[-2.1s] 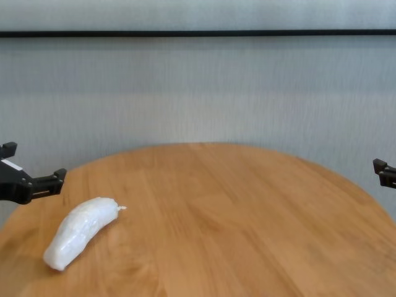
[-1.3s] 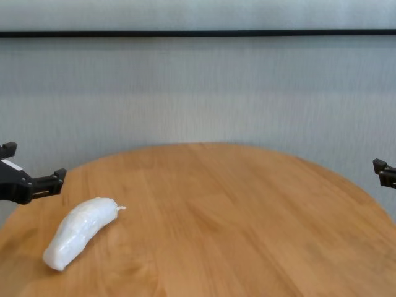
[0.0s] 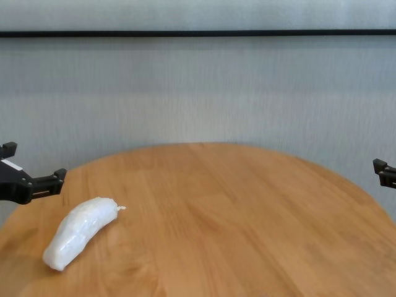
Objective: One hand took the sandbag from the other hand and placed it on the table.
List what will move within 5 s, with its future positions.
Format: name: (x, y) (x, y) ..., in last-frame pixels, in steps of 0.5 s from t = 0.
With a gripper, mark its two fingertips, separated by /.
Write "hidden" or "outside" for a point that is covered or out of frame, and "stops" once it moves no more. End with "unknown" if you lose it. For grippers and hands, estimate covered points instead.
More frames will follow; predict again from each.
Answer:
robot's left gripper: (13, 136)/(60, 160) (13, 136)/(60, 160) (15, 136)/(61, 160) (22, 143)/(66, 164) (24, 159)/(68, 177) (28, 183)/(74, 199) (41, 201)/(87, 216) (46, 210)/(91, 225) (42, 218)/(86, 232) (38, 224)/(82, 238) (36, 226)/(80, 240)

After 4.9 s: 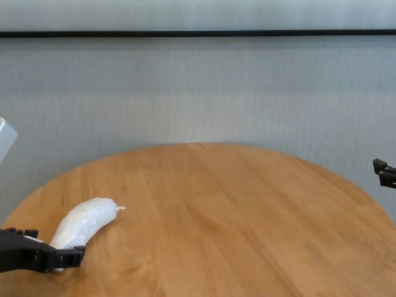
white wrapped sandbag: (81, 231) (81, 231) (81, 231) (81, 231) (81, 231) (81, 231) (78, 228) (76, 227) (77, 227) (77, 225) (78, 223)
robot's left gripper: (36, 226)/(80, 240) (35, 226)/(79, 240) (35, 227)/(79, 242) (37, 227)/(81, 242) (38, 227)/(82, 241) (39, 226)/(81, 240) (44, 227)/(76, 238) (49, 229)/(70, 237) (51, 230)/(68, 236) stops

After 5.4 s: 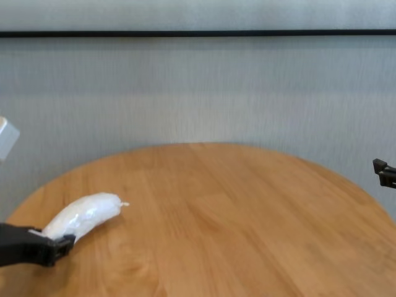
white wrapped sandbag: (79, 221) (95, 188) (111, 154) (126, 129) (152, 125) (172, 115) (181, 108) (194, 114) (207, 120) stops
robot's left gripper: (55, 221)/(70, 226) (67, 194)/(81, 200) (89, 152)/(100, 159) (108, 133)/(116, 140) (133, 128)/(141, 135) (147, 118)/(156, 124) (167, 113)/(175, 119) (181, 120)/(188, 128) stops
robot's right gripper: (372, 162)/outside (372, 162)/outside (372, 162)/outside (372, 162)/outside (372, 162)/outside (372, 162)/outside (372, 162)/outside (367, 161)/outside (339, 152)/(383, 121) (316, 141)/(359, 97) (295, 147)/(334, 92)

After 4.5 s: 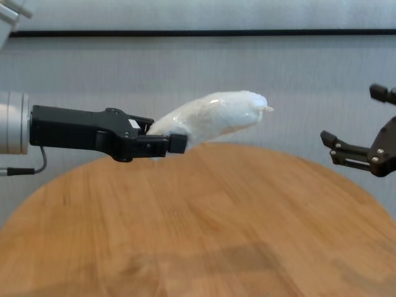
robot's right gripper: (316, 141)/(359, 97) (295, 147)/(334, 92) (268, 149)/(302, 89) (249, 150)/(274, 85) (242, 148)/(259, 83) (236, 146)/(249, 80) (232, 149)/(242, 83) (228, 149)/(238, 84) (221, 147)/(230, 82) (218, 145)/(227, 81) (216, 144)/(225, 80)

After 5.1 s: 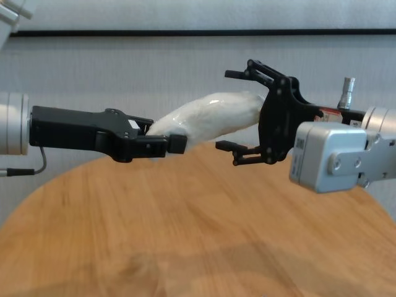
robot's right gripper: (216, 144)/(225, 80) (215, 143)/(224, 79) (215, 140)/(224, 82) (216, 133)/(222, 90) (217, 129)/(222, 94) stops

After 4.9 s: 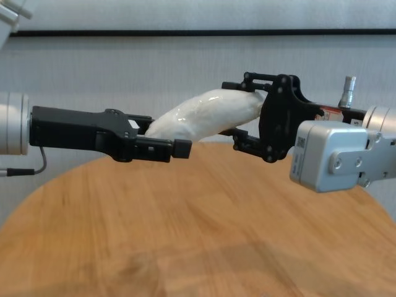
white wrapped sandbag: (204, 118) (204, 118) (204, 118) (204, 118) (204, 118) (203, 118) (203, 118) (206, 117) (226, 114) (271, 113) (294, 114)
robot's left gripper: (178, 118)/(192, 133) (175, 115)/(194, 136) (171, 111)/(192, 133) (165, 99)/(187, 123) (144, 72)/(168, 98) (88, 60)/(123, 84) (59, 72)/(99, 96) (63, 70)/(102, 94) (65, 68)/(104, 92) stops
robot's right gripper: (217, 129)/(222, 94) (217, 129)/(222, 94) (217, 129)/(222, 94) (217, 129)/(222, 94) (217, 129)/(222, 94) (217, 129)/(222, 94) (217, 129)/(222, 94) (218, 129)/(223, 94) (242, 125)/(248, 92) (285, 123)/(292, 94) (307, 133)/(314, 106)

